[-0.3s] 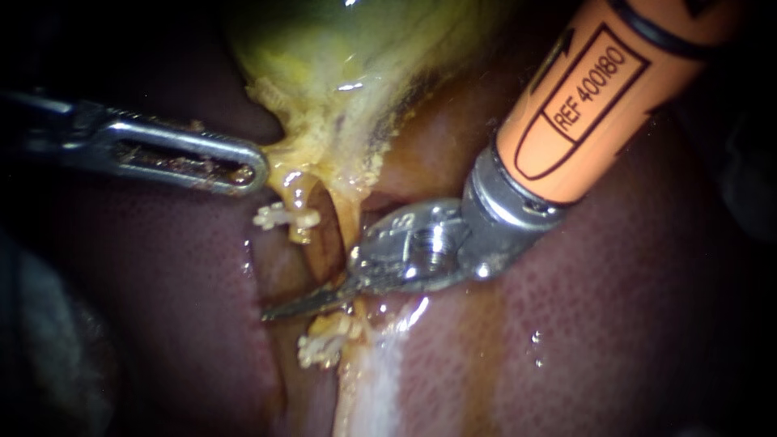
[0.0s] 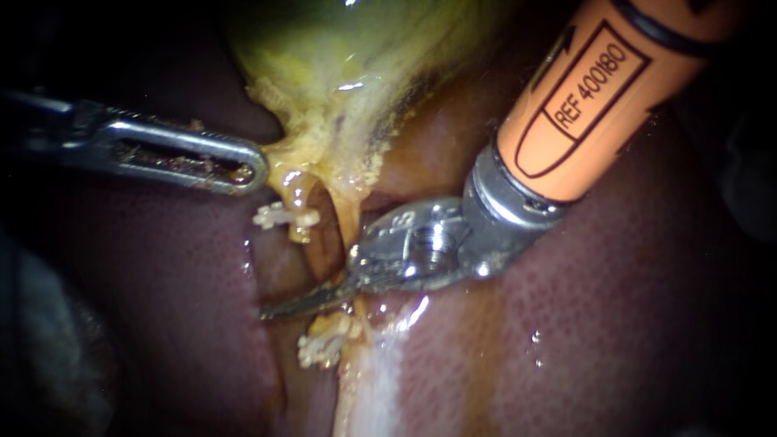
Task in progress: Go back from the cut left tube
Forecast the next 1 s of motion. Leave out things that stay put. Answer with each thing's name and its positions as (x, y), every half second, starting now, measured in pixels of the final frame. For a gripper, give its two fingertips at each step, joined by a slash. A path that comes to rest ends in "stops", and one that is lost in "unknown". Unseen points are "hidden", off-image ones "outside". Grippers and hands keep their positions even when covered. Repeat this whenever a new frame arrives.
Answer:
right gripper: (261, 313)/(262, 318) (257, 282)/(267, 342) (368, 242)/(362, 319)

